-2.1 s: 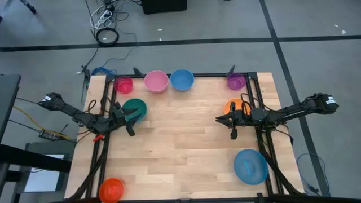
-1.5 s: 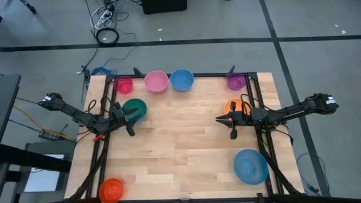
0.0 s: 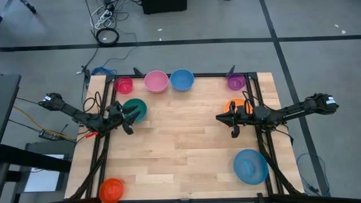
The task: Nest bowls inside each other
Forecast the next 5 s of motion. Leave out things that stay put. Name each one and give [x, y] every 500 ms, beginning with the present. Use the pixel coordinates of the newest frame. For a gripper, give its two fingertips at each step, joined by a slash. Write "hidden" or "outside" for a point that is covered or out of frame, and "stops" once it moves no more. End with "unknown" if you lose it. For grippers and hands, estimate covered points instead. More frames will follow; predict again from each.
light orange bowl: [238, 112] [238, 112] [238, 112] [236, 115] [232, 118] [228, 122] [209, 129] [194, 129] [191, 128] stops
robot's left gripper: [138, 107]/[140, 112] [141, 113]/[142, 119] [142, 115]/[143, 121] [142, 115]/[143, 121] [142, 115]/[143, 121] [142, 115]/[143, 121] [142, 115]/[143, 121] [142, 116]/[143, 122] [143, 119]/[144, 125] stops
robot's right gripper: [216, 118]/[216, 116] [215, 115]/[216, 114] [226, 110]/[227, 109] [231, 120]/[234, 116] [231, 122]/[234, 118] [219, 127]/[221, 125] [196, 131]/[197, 128] [180, 128]/[180, 125] [201, 131]/[202, 126] [236, 156]/[238, 152] [234, 168]/[237, 164]

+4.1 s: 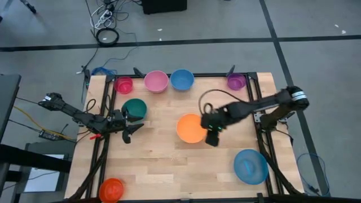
light orange bowl: [191, 128] [191, 128] [191, 128] [191, 128] [189, 127] [185, 126] stops
large translucent blue bowl: [251, 167] [251, 167] [251, 167] [248, 162] [233, 145] [212, 128] [194, 124] [185, 125] stops
robot's right gripper: [209, 135]/[210, 129] [237, 161]/[240, 156] [234, 168]/[237, 164] [233, 172]/[236, 168] [224, 158]/[224, 158] [211, 139]/[211, 139] [188, 141]/[188, 141] [187, 139]/[187, 139] [186, 136]/[185, 129] [185, 136]/[185, 135] [185, 115]/[186, 110]

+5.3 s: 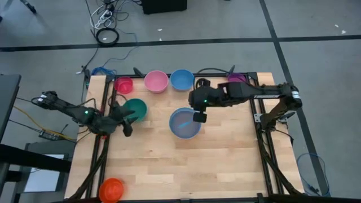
green bowl: [134, 111] [134, 111] [136, 111] [145, 108] [166, 110] [185, 123] [184, 126] stops
robot's left gripper: [136, 112]/[139, 118] [140, 117]/[143, 122] [138, 117]/[142, 122] [151, 119]/[151, 120] [173, 124]/[173, 124] [185, 137]/[185, 138] [175, 117]/[177, 128] [138, 103]/[143, 114] [122, 93]/[126, 104] [111, 83]/[115, 93] [105, 74]/[108, 84]
robot's right gripper: [190, 103]/[191, 98] [198, 94]/[198, 89] [215, 85]/[217, 79] [234, 77]/[237, 72] [236, 82]/[239, 77] [237, 84]/[239, 79] [217, 99]/[220, 92] [198, 100]/[199, 94] [188, 94]/[189, 89] [184, 93]/[184, 88] [188, 91]/[189, 87]

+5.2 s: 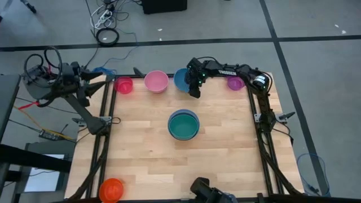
small blue bowl: [186, 80] [186, 93] [186, 107] [185, 119] [185, 124] stops
robot's left gripper: [104, 74]/[107, 83] [105, 75]/[108, 84] [108, 79]/[111, 89] [112, 85]/[115, 94] [122, 99]/[125, 108] [132, 103]/[137, 112] [144, 90]/[148, 97] [154, 82]/[156, 89] [155, 83]/[157, 90] [156, 88]/[157, 94] [157, 93]/[157, 93]
robot's right gripper: [189, 93]/[189, 89] [190, 94]/[190, 94] [189, 113]/[189, 113] [192, 134]/[192, 134] [190, 134]/[187, 126] [181, 103]/[180, 95] [206, 85]/[206, 76] [232, 88]/[232, 78] [243, 87]/[244, 78] stops

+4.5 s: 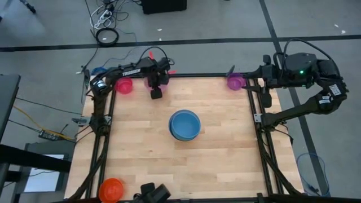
light pink bowl: [156, 82] [157, 82] [168, 86] [182, 113] [186, 120] [187, 120] [185, 121] stops
robot's left gripper: [156, 88]/[157, 94] [157, 93]/[157, 93] [168, 96]/[168, 96] [176, 133]/[176, 133] [178, 137]/[178, 137] [185, 127]/[184, 133] [167, 110]/[167, 121] [140, 90]/[146, 99] [132, 90]/[139, 95] [128, 90]/[134, 93] [130, 90]/[135, 94]

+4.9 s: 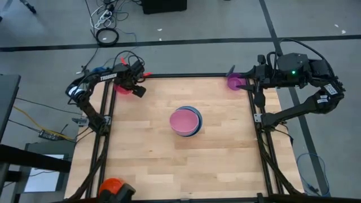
small translucent magenta bowl: [124, 85] [131, 85] [145, 87] [171, 105] [183, 118] stops
small red-orange bowl: [111, 191] [111, 191] [111, 191] [111, 191] [111, 191] [111, 191] hidden hidden [111, 191] [111, 190] [141, 176]
robot's left gripper: [129, 89]/[135, 92] [133, 94]/[134, 94] [150, 92]/[150, 93] [174, 115]/[174, 115] [183, 130]/[183, 131] [178, 118]/[180, 128] [148, 153]/[150, 164] [118, 186]/[117, 197] [117, 175]/[115, 184] [119, 178]/[117, 184] [141, 170]/[141, 170]
robot's right gripper: [236, 86]/[237, 78] [236, 86]/[237, 78] [235, 84]/[236, 76] [235, 83]/[236, 75] [235, 84]/[236, 76] [235, 84]/[236, 76] [235, 85]/[236, 77] [234, 81]/[235, 73] [232, 79]/[233, 72] [219, 85]/[221, 79] [220, 85]/[222, 77]

